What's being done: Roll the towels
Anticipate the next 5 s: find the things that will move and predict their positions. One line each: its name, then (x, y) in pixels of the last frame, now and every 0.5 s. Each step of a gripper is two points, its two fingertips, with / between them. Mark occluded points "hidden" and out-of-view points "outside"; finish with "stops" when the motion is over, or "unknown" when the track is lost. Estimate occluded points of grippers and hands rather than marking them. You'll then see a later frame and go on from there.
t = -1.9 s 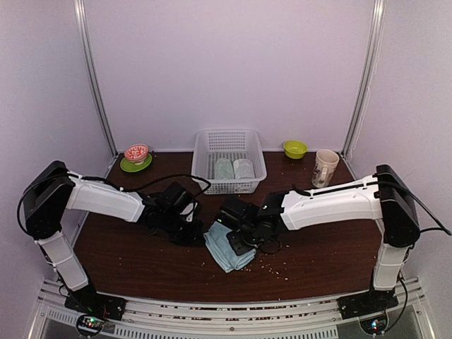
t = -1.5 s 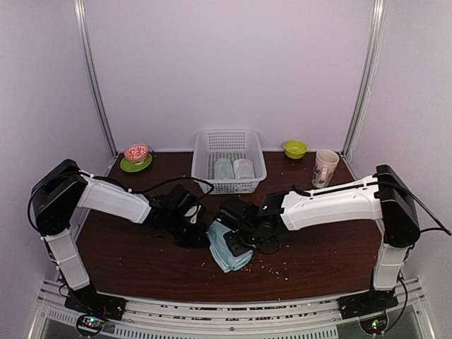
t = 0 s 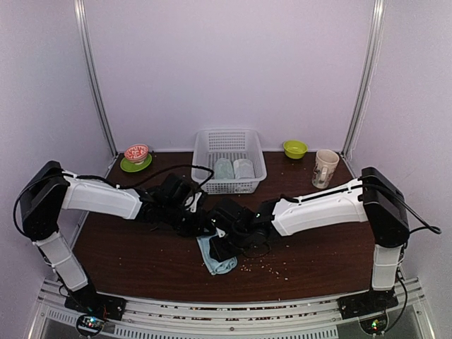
light blue towel: (218, 251) (217, 250) (216, 249) (211, 252) (210, 252) (211, 252) (209, 251) (207, 252) (205, 252) (202, 253) (225, 250)
robot's left gripper: (214, 233)/(215, 233) (215, 234)/(215, 234) (210, 236)/(211, 236) (202, 240)/(202, 240) (200, 230)/(202, 229) (207, 238)/(207, 238) (202, 240)/(202, 240) (198, 242)/(198, 242) (198, 242)/(198, 242) (197, 242)/(197, 242) (185, 208)/(193, 206)
robot's right gripper: (211, 256)/(220, 253) (212, 256)/(225, 251) (221, 249)/(226, 247) (212, 265)/(216, 263) (212, 265)/(216, 263) (214, 265)/(226, 260) (214, 247)/(231, 247) (200, 256)/(218, 257) (201, 250)/(220, 253) (202, 259)/(207, 259) (224, 256)/(227, 255)

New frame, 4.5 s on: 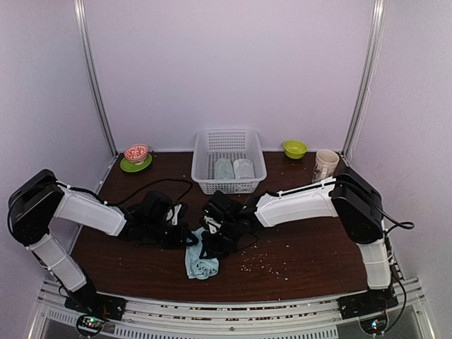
light blue towel: (202, 254) (227, 250) (259, 214) (259, 176) (250, 165) (237, 180) (225, 196) (222, 204) (220, 198) (223, 207) (226, 214)
white plastic basket: (229, 162) (229, 162) (229, 162) (231, 164) (237, 180) (247, 202) stops
rolled green towel: (224, 171) (224, 171) (224, 171) (226, 173) (231, 192) (241, 218) (241, 221) stops
rolled white towel: (244, 171) (244, 171) (244, 171) (246, 174) (254, 193) (265, 218) stops
robot's left gripper: (197, 242)/(197, 242) (184, 202)/(193, 199) (187, 157)/(200, 151) (199, 167)/(201, 166) (201, 179)/(203, 179) (210, 211)/(211, 210) (195, 214)/(203, 209) (188, 220)/(196, 215) (188, 222)/(196, 217) stops
robot's right gripper: (203, 259)/(206, 259) (228, 254)/(231, 254) (259, 217)/(262, 217) (259, 174)/(261, 174) (250, 168)/(253, 169) (236, 182)/(239, 183) (224, 197)/(226, 198) (219, 207)/(221, 208) (215, 196)/(217, 197) (220, 210)/(222, 211) (228, 217)/(231, 218)

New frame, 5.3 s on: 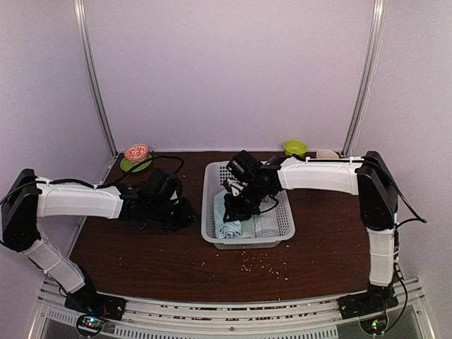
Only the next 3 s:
robot's left gripper: (192, 222)/(200, 219) (193, 222)/(200, 218) (192, 221)/(200, 218) (188, 217)/(196, 213) (184, 219)/(192, 216) (175, 210)/(184, 207) (139, 194)/(159, 189)
robot's right gripper: (226, 221)/(229, 221) (216, 229)/(230, 227) (213, 207)/(233, 205) (226, 206)/(230, 206) (214, 216)/(226, 214) (227, 191)/(242, 188) (273, 184)/(294, 184)

